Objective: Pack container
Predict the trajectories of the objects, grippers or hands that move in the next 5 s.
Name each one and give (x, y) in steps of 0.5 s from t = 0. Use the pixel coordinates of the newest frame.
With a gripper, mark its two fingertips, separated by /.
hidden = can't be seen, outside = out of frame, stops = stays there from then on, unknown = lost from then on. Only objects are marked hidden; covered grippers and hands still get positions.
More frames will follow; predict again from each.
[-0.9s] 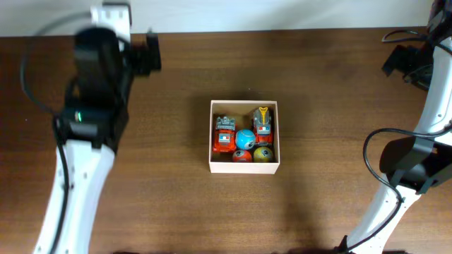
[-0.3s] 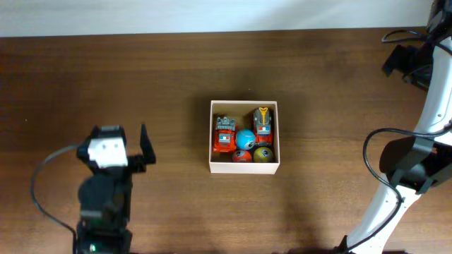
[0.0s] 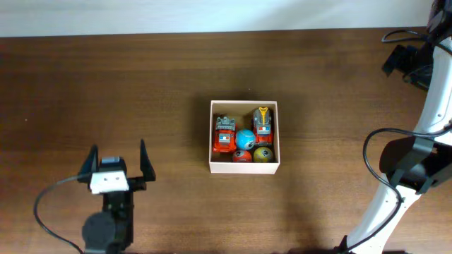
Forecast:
robot's left gripper: (97, 145)/(140, 141) (102, 157)/(143, 153) (112, 162)/(151, 161) (116, 161)/(155, 162) stops
robot's right gripper: (389, 75)/(424, 93) (389, 75)/(424, 93) (389, 75)/(424, 93) (389, 75)/(424, 93) (389, 75)/(424, 93) (389, 75)/(424, 93) (387, 62)/(425, 80) (345, 73)/(393, 84) (346, 94)/(393, 99) (334, 138)/(375, 140) (320, 156)/(357, 156)

